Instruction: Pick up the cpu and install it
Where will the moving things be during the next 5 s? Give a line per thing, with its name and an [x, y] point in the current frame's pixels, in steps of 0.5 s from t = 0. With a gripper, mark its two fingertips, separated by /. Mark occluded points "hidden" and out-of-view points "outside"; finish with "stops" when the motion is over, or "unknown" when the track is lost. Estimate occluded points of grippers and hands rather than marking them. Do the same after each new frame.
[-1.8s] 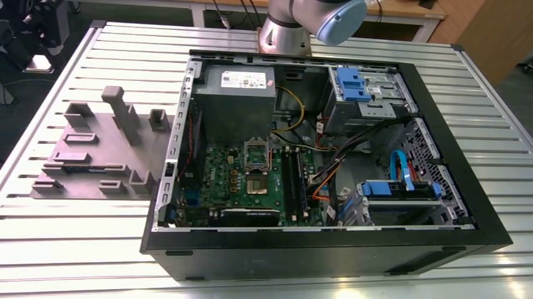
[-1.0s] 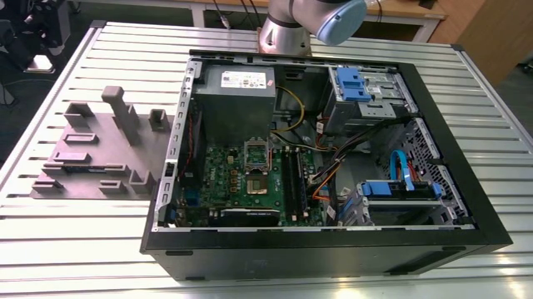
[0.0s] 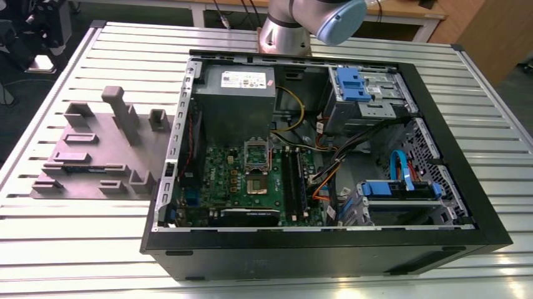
silver square CPU chip: [42, 64] [44, 64] [45, 64] [46, 64] [46, 64] [47, 64] [47, 64] [47, 64] [48, 64] [51, 64] [55, 64]
gripper: [61, 70]/[32, 69] [61, 70]/[33, 69] [62, 70]/[34, 69] [64, 70]/[36, 69] [64, 70]/[36, 69] [65, 70]/[37, 69] [65, 70]/[37, 69] [65, 70]/[37, 69] [65, 70]/[37, 69] [70, 70]/[42, 69] [73, 70]/[45, 69]

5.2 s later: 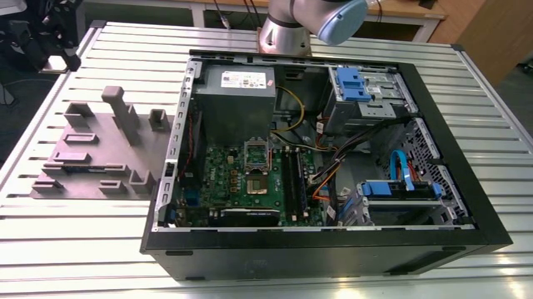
silver square CPU chip: [56, 64] [58, 64] [60, 64] [61, 64] [63, 64] [71, 64] [82, 65] [93, 65] [105, 65] [112, 66] [117, 66]
gripper: [74, 70]/[46, 69] [75, 70]/[47, 69] [77, 70]/[49, 69] [79, 70]/[51, 69] [81, 70]/[53, 69] [84, 70]/[56, 70] [90, 71]/[62, 70] [102, 71]/[74, 70] [118, 72]/[91, 71] [134, 72]/[107, 71] [135, 72]/[108, 71]

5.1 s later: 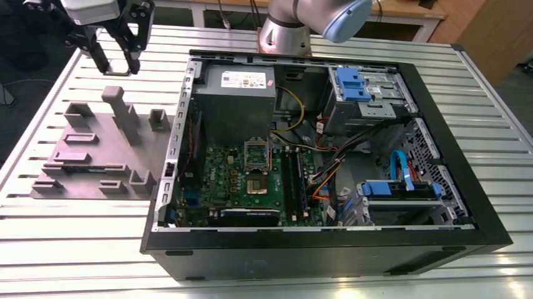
silver square CPU chip: [118, 66] [118, 69] [117, 72] [125, 73] [136, 74] [148, 75] [162, 76] [175, 76] [189, 77] [195, 77] [196, 77]
gripper: [135, 72]/[108, 71] [135, 74]/[108, 73] [134, 78]/[107, 77] [141, 79]/[114, 77] [152, 79]/[125, 78] [165, 80]/[138, 79] [178, 80]/[151, 79] [191, 81]/[164, 80] [204, 82]/[178, 80] [210, 82]/[183, 80] [210, 82]/[184, 80]

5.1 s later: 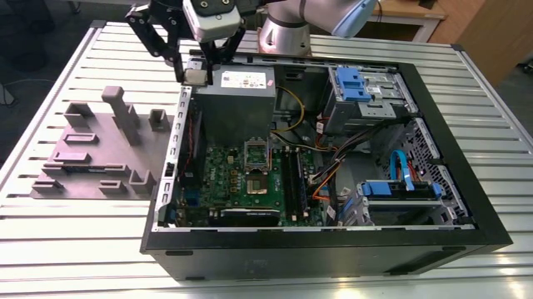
silver square CPU chip: [196, 77] [197, 78] [199, 80] [202, 82] [206, 83] [208, 84] [211, 84] [214, 84] [218, 85] [222, 85] [228, 85]
gripper: [210, 82]/[184, 80] [212, 82]/[186, 80] [213, 85]/[187, 83] [215, 87]/[188, 86] [221, 88]/[194, 86] [225, 88]/[199, 87] [228, 89]/[202, 87] [229, 89]/[203, 87] [232, 89]/[206, 87] [237, 90]/[211, 88] [244, 90]/[218, 88]

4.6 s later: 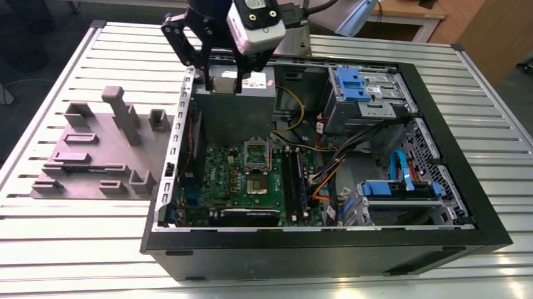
silver square CPU chip: [223, 85] [230, 85] [236, 86] [244, 87] [246, 90] [249, 94] [252, 97] [256, 98] [261, 99] stops
gripper: [238, 90]/[212, 88] [245, 90]/[219, 88] [251, 91]/[225, 89] [257, 91]/[232, 90] [261, 93]/[235, 91] [262, 99]/[236, 97] [267, 102]/[241, 100] [275, 103]/[249, 102] stops

